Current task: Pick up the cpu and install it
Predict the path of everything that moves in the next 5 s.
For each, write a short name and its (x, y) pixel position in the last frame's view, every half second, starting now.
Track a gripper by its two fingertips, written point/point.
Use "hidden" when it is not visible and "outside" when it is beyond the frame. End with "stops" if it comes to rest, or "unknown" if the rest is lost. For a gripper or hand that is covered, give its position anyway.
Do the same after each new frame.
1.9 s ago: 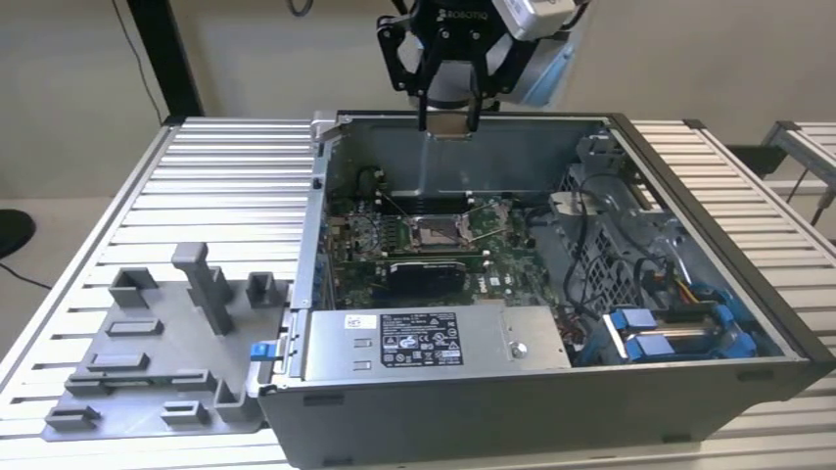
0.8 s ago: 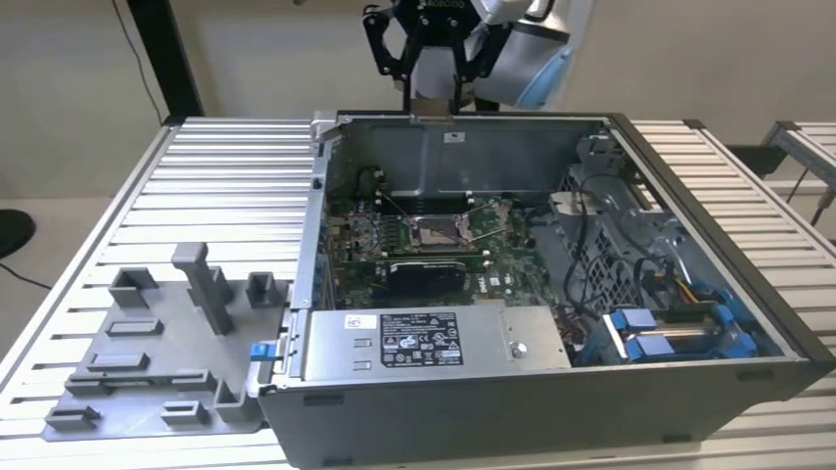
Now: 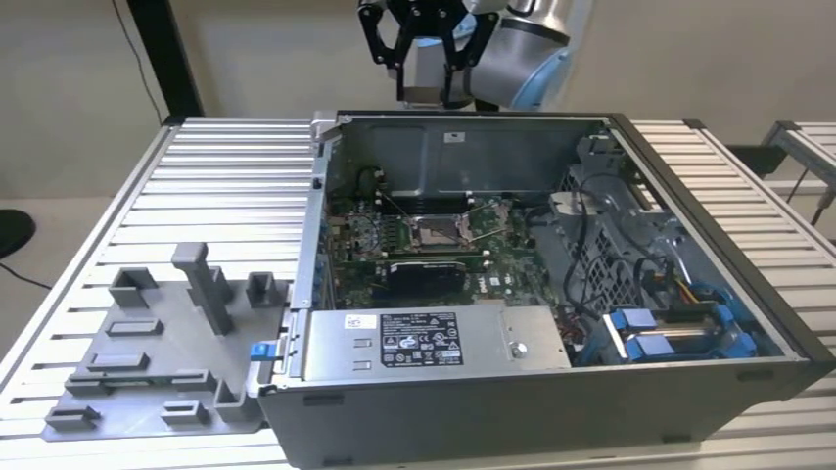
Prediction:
square CPU chip: (422, 95) (421, 94) (421, 94) (421, 94) (421, 94) (421, 94) (421, 95) (422, 98) (422, 105) (422, 112) (422, 120)
gripper: (422, 99)/(422, 99) (421, 97)/(421, 97) (421, 97)/(421, 97) (421, 97)/(421, 97) (421, 97)/(421, 97) (421, 97)/(421, 97) (421, 97)/(421, 97) (421, 102)/(421, 102) (421, 110)/(421, 110) (421, 118)/(421, 118) (421, 124)/(421, 124)

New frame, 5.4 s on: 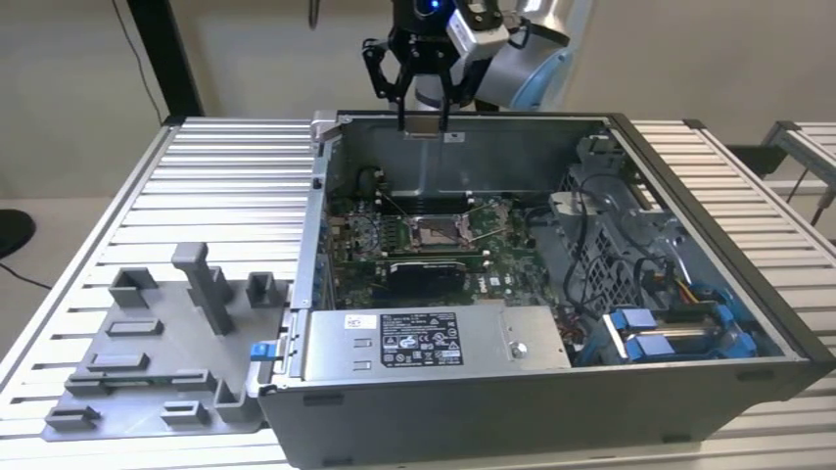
square CPU chip: (422, 125) (421, 132) (421, 138) (421, 145) (421, 151) (421, 158) (420, 164) (420, 168) (422, 171) stops
gripper: (421, 129)/(421, 129) (421, 136)/(421, 136) (420, 142)/(420, 142) (420, 148)/(420, 148) (419, 154)/(419, 154) (419, 160)/(419, 160) (418, 166)/(418, 166) (418, 171)/(418, 171) (418, 172)/(418, 172) (418, 172)/(418, 172) (423, 177)/(423, 177)

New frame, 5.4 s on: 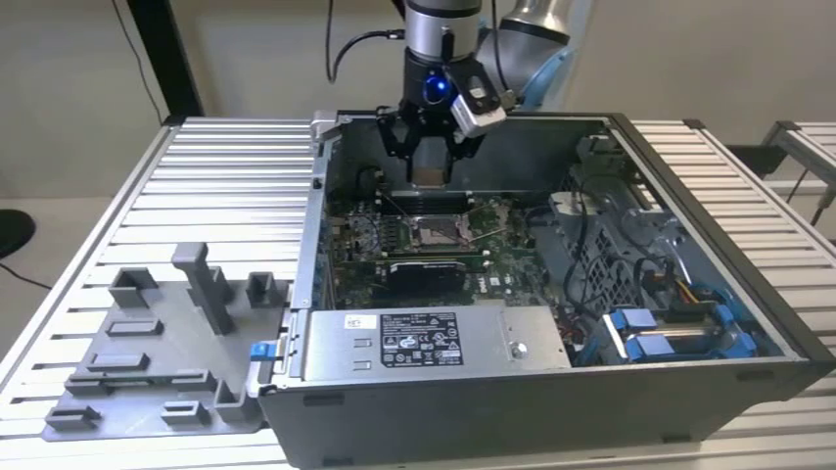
square CPU chip: (427, 178) (431, 181) (435, 184) (440, 188) (443, 191) (443, 193) (443, 196) (443, 200) (442, 205) (441, 209) (440, 213)
gripper: (427, 180)/(427, 180) (429, 184)/(429, 184) (436, 184)/(436, 184) (439, 189)/(439, 189) (441, 191)/(441, 191) (441, 194)/(441, 194) (441, 197)/(441, 197) (440, 202)/(440, 202) (439, 206)/(439, 206) (438, 211)/(438, 211) (438, 215)/(438, 215)

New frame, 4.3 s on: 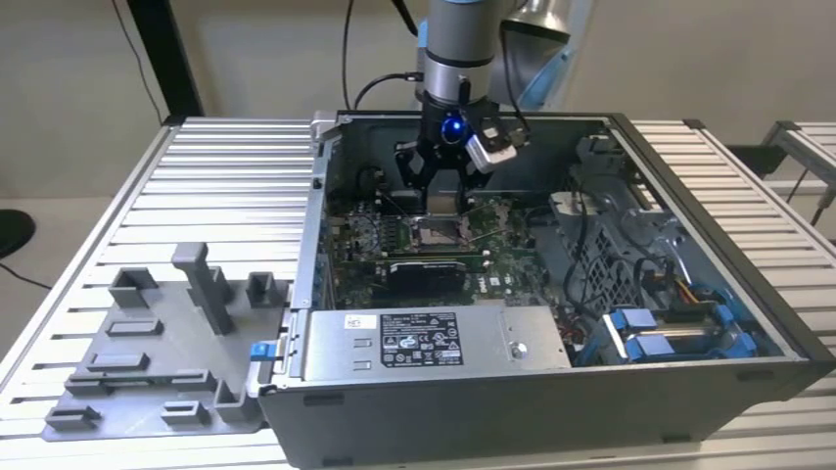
square CPU chip: (441, 208) (441, 211) (440, 214) (440, 215) (439, 218) (439, 223) stops
gripper: (439, 209)/(439, 209) (438, 214)/(438, 214) (438, 216)/(438, 216) (438, 217)/(438, 217) (437, 220)/(437, 220) (436, 225)/(436, 225) stops

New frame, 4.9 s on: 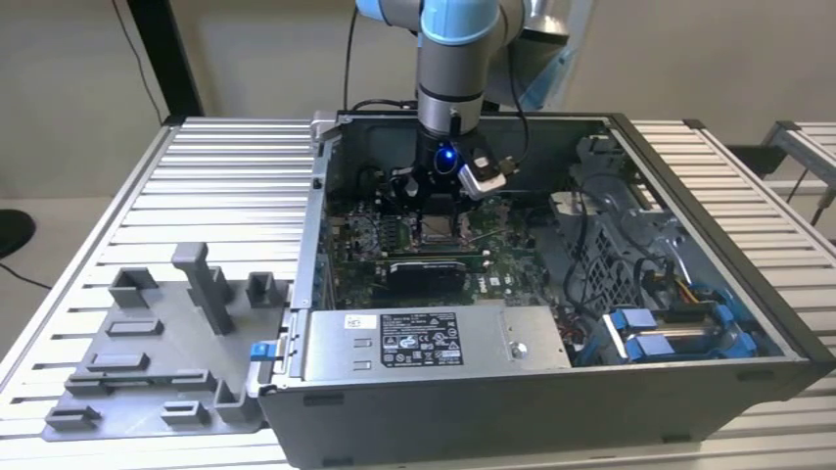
square CPU chip: (436, 227) (436, 227) (436, 227) (437, 224) (437, 221) (438, 217) (438, 210) (439, 202) stops
gripper: (433, 229)/(433, 229) (433, 229)/(433, 229) (433, 230)/(433, 230) (433, 230)/(433, 230) (434, 225)/(434, 225) (435, 214)/(435, 214) (437, 203)/(437, 203) stops

